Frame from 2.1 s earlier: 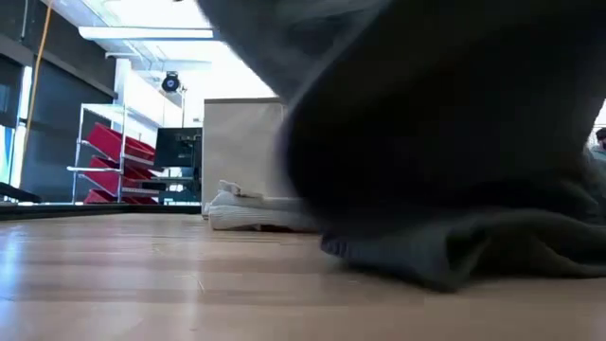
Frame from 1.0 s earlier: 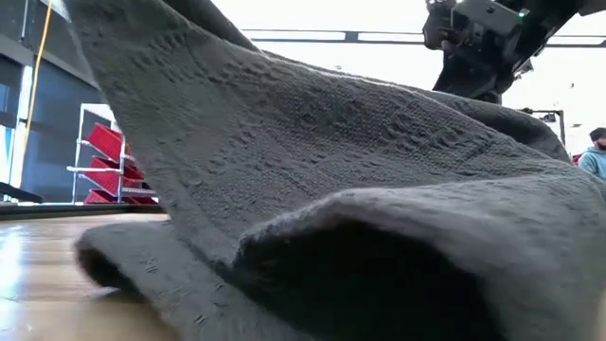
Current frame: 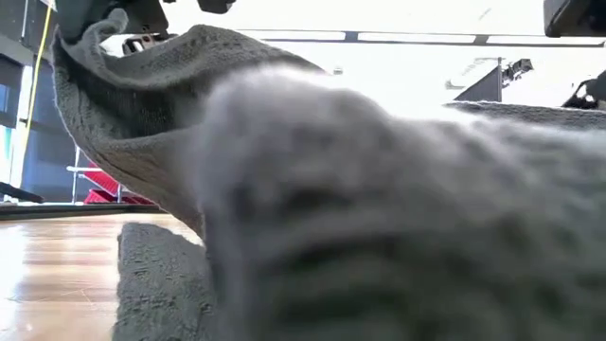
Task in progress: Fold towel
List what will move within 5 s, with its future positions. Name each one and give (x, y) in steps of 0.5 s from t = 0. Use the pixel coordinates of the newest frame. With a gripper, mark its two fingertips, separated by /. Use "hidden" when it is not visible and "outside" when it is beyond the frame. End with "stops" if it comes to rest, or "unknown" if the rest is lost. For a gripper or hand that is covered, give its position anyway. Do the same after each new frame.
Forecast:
dark gray towel: (341, 204) (341, 204) (341, 204) (346, 204) (332, 204) (313, 200) (306, 194) (303, 194) (303, 194) (294, 173) (299, 150)
left gripper: (69, 44)/(80, 42) (76, 42)/(87, 40) (73, 40)/(84, 38) (71, 38)/(82, 36) (78, 42)/(89, 40) (82, 40)/(93, 38) (84, 41)/(96, 40) (90, 44)/(102, 42) (101, 49)/(112, 47) outside outside
right gripper: outside (604, 166)/(604, 161) (592, 170)/(604, 170) (582, 185)/(604, 185) (578, 185)/(604, 185) (585, 172)/(604, 172) (595, 152)/(604, 152) (594, 132)/(604, 132) (599, 118)/(604, 118) outside outside

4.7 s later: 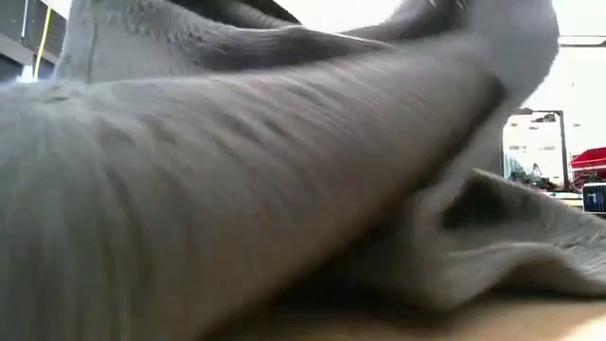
dark gray towel: (289, 161) (307, 143) (317, 123) (325, 104) (365, 104) (312, 152) (299, 140) (311, 105) (327, 115) (309, 151) (324, 170)

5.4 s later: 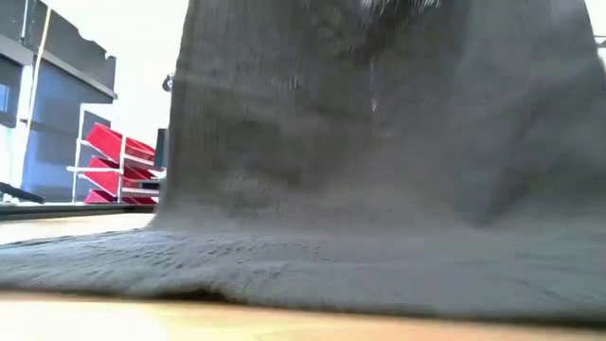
dark gray towel: (365, 170) (353, 178) (352, 186) (354, 193) (354, 201) (347, 211) (338, 223) (331, 240) (325, 253) (320, 260) (317, 263)
left gripper: outside outside outside outside (228, 41)/(235, 34) (144, 49)/(154, 44) (121, 77)/(132, 70) (54, 109)/(92, 109) (5, 146)/(60, 149) (5, 192)/(53, 186) (37, 202)/(73, 191)

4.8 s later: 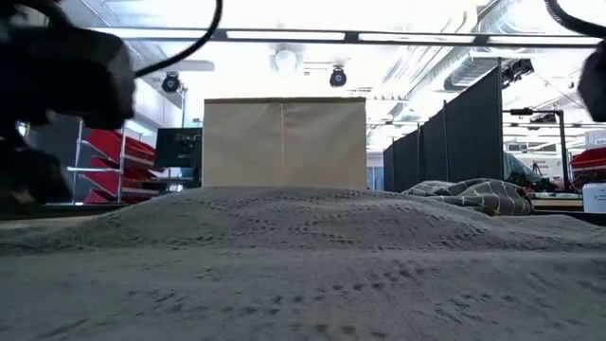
dark gray towel: (317, 263) (317, 263) (317, 263) (317, 263) (317, 263) (317, 263) (317, 263) (330, 230) (332, 200) (316, 209) (311, 238)
left gripper: (5, 220)/(49, 208) (85, 174)/(108, 166) (153, 139)/(158, 133) (167, 145)/(173, 138) (174, 161)/(181, 155) (170, 181)/(180, 175) (166, 200)/(178, 195) (155, 141)/(166, 137) (89, 82)/(101, 79) (39, 80)/(56, 79) (15, 92)/(48, 100)
right gripper: outside outside (529, 194)/(540, 199) (538, 224)/(552, 225) (541, 231)/(555, 231) (542, 228)/(555, 228) (543, 224)/(555, 225) (519, 133)/(529, 135) (562, 69)/(574, 71) outside outside

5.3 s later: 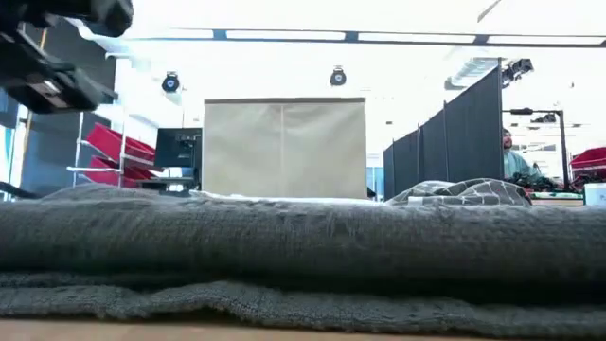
dark gray towel: (308, 256) (311, 256) (327, 258) (328, 254) (330, 251) (331, 248) (339, 235) (346, 222) (337, 217) (302, 223) (267, 230)
left gripper: (0, 99)/(43, 113) (13, 113)/(54, 134) (14, 218)/(36, 216) (9, 199)/(33, 200) (5, 180)/(31, 185) (0, 161)/(28, 170) (16, 178)/(40, 183) (33, 195)/(52, 196) (49, 202)/(65, 201) (66, 197)/(80, 195) (82, 192)/(94, 189)
right gripper: outside outside outside outside outside (604, 218)/(604, 223) (516, 152)/(520, 158) (425, 87)/(435, 94) (356, 41)/(371, 60) (317, 24)/(340, 71) (279, 8)/(309, 83)

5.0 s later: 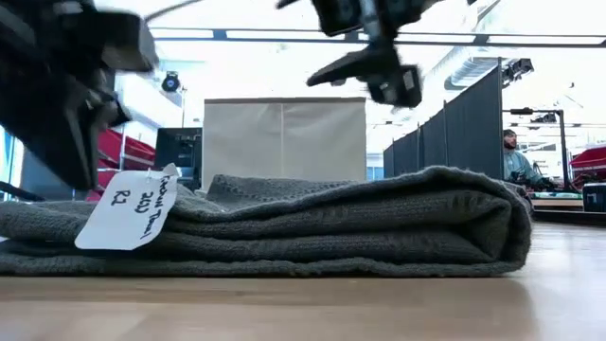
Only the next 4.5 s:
dark gray towel: (265, 230) (265, 230) (183, 240) (147, 230) (119, 218) (98, 209) stops
folded white towel: (294, 214) (294, 214) hidden hidden hidden (298, 214) (307, 214) stops
left gripper: (83, 191)/(95, 189) (205, 129)/(252, 124) (82, 197)/(110, 206) (73, 207)/(93, 215) (87, 209)/(103, 211) (90, 210)/(103, 208) (77, 210)/(90, 208) (95, 191)/(106, 189) (109, 129)/(116, 127) (154, 81)/(163, 77)
right gripper: (276, 7)/(307, 83) (416, 109)/(427, 122) (478, 96)/(488, 98) (484, 88)/(493, 90) (482, 83)/(490, 86) (479, 80)/(487, 83) (474, 82)/(482, 84) (474, 84)/(483, 86) (482, 92)/(491, 95) (464, 139)/(474, 141)

